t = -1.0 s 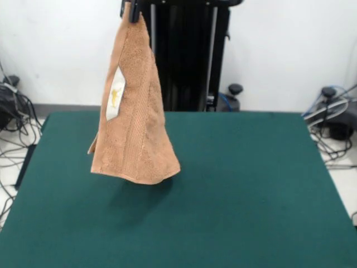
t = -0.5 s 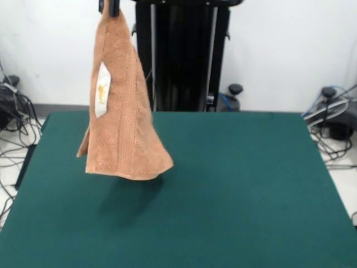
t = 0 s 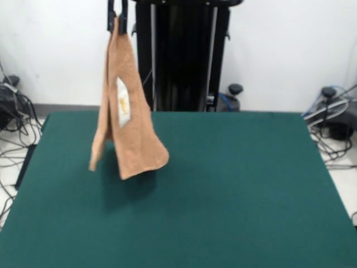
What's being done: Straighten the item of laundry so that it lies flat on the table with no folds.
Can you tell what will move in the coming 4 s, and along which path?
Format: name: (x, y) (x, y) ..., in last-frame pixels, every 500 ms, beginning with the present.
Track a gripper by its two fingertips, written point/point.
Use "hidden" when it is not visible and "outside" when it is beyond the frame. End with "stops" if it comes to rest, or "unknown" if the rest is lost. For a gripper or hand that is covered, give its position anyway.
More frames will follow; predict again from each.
orange towel with white label: (128, 114) (136, 122) (139, 123) (140, 112) (151, 67) (138, 67) (147, 103) (139, 142) (145, 112)
gripper: (120, 34)/(120, 34) (136, 50)/(136, 50) (144, 56)/(144, 56) (137, 36)/(137, 36) outside outside outside (151, 69)/(151, 69) (141, 28)/(141, 28)

